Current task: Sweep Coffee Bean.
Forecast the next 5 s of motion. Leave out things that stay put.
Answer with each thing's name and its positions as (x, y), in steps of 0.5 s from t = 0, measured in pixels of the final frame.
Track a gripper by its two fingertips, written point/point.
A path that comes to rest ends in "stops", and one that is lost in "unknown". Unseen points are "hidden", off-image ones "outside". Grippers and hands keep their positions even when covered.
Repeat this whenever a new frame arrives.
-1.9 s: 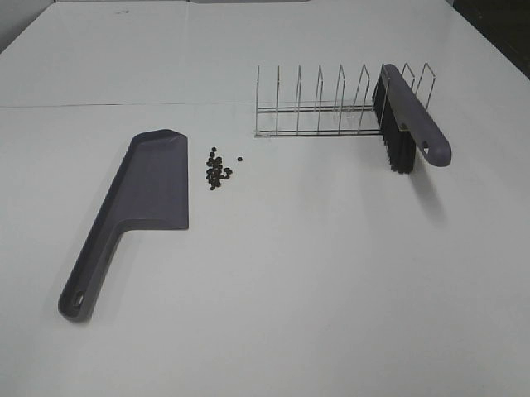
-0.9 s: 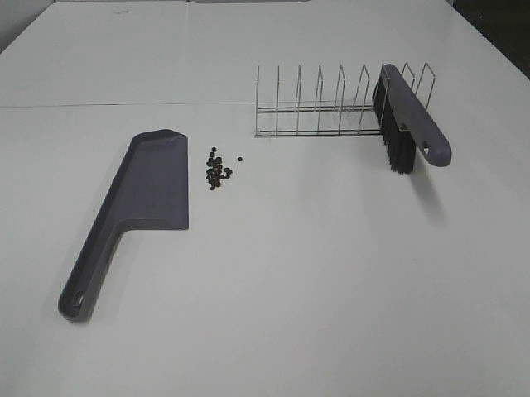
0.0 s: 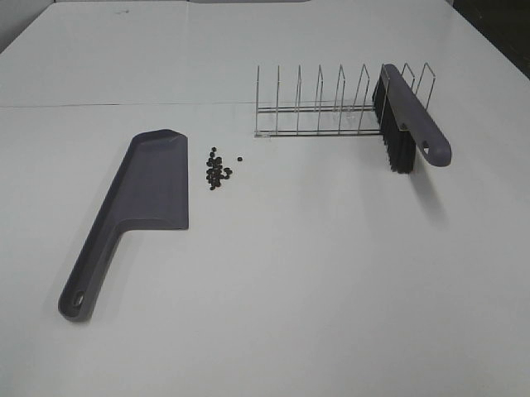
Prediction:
left gripper: outside outside outside outside outside outside outside outside outside (64, 232)/(125, 230) (76, 257)/(124, 257)

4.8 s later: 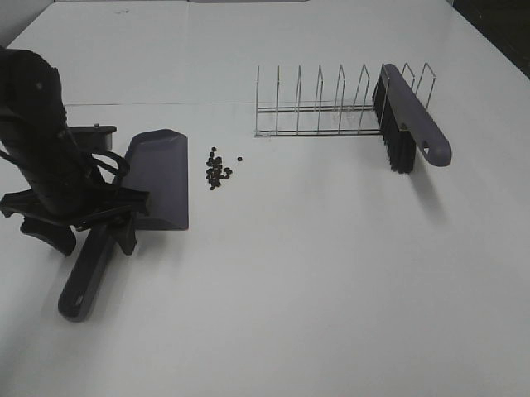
gray dustpan: (132, 211) (135, 212) (130, 186) (127, 173) (124, 165) (123, 160) stops
gray brush with black bristles: (408, 118) (408, 118) (408, 118) (408, 118) (408, 118) (408, 118) (408, 118) (408, 118) (409, 118) (412, 118) (428, 80)
left gripper: (69, 255)/(129, 254) (86, 259)/(115, 261) (78, 237)/(107, 238) (73, 225)/(103, 227) (70, 219)/(100, 220) (68, 214)/(99, 216) stops
right gripper: outside outside outside outside outside outside outside outside (392, 95)/(427, 94) (395, 111)/(421, 107) (407, 72)/(435, 67)

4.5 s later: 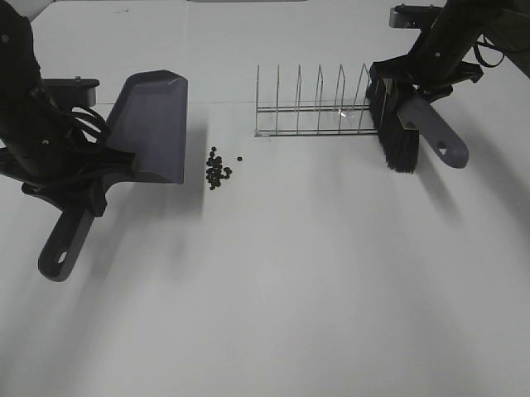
gray dustpan: (123, 160) (123, 161) (123, 164) (128, 185) (133, 207) (137, 221) stops
gray brush with black bristles: (412, 118) (429, 77) (441, 45) (425, 75) (410, 104) (379, 144) (311, 183) (242, 192) (208, 192) (219, 129) (300, 70)
dark coffee beans: (219, 170) (219, 170) (219, 170) (219, 170) (219, 170) (219, 170) (217, 170) (214, 172) hidden (153, 181) (153, 181)
left gripper: (69, 214)/(99, 216) (68, 215)/(99, 217) (69, 218)/(99, 220) (73, 237)/(103, 240) (78, 257)/(106, 260) (82, 270)/(109, 274) stops
right gripper: (395, 112)/(421, 108) (407, 70)/(436, 65) (416, 37)/(446, 31) (398, 69)/(427, 62) (380, 100)/(409, 92) (349, 140)/(376, 131) (286, 178)/(310, 168) (216, 191)/(242, 179) (177, 189)/(205, 176) (182, 124)/(210, 110) (265, 62)/(293, 49)

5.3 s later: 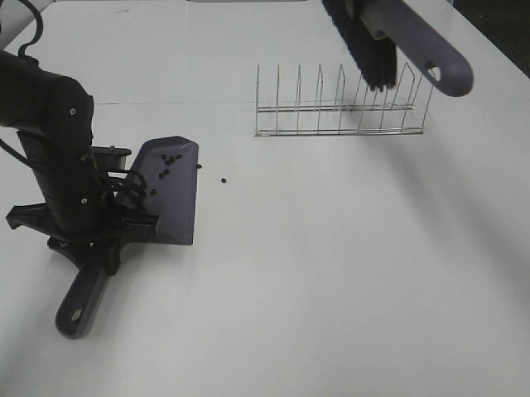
gray brush with black bristles: (389, 31) (353, 102) (293, 148) (245, 171) (246, 114) (296, 72) (381, 95) (459, 119) (443, 132) (436, 126) (430, 124)
dark coffee beans: (153, 181) (153, 181) (145, 186) (137, 191) stops
right gripper: (353, 18)/(383, 5) (320, 97)/(348, 84) (260, 146)/(285, 132) (212, 171)/(234, 157) (215, 112)/(238, 98) (264, 65)/(290, 52) (355, 92)/(383, 80) (438, 118)/(468, 107) (420, 132)/(450, 122) (414, 123)/(442, 115) (410, 121)/(438, 113)

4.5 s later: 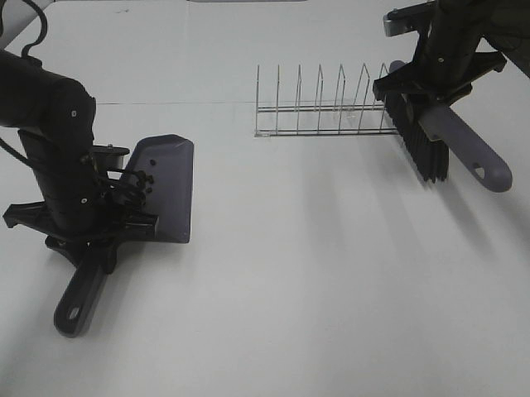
gray dustpan: (133, 219) (133, 219) (133, 219) (133, 219) (142, 201) (173, 202) (187, 218) (183, 224) stops
gray brush with black bristles: (436, 127) (431, 124) (425, 122) (418, 121) (412, 120) stops
dark coffee beans: (137, 191) (137, 191) (137, 191) (137, 191) (143, 174) (173, 173) (189, 191) (185, 199) stops
left gripper: (81, 270)/(109, 274) (81, 270)/(109, 274) (81, 270)/(109, 274) (81, 270)/(110, 274) (91, 253)/(121, 256) (123, 252)/(152, 255) (135, 259)/(175, 262) (117, 220)/(171, 226) (71, 130)/(134, 140) outside outside
right gripper: (414, 123)/(442, 115) (410, 121)/(438, 113) (406, 119)/(434, 112) (399, 113)/(434, 108) (392, 99)/(447, 95) (397, 101)/(456, 97) (402, 110)/(461, 105) (409, 112)/(469, 107) (421, 73)/(489, 69) (479, 130)/(519, 126) outside

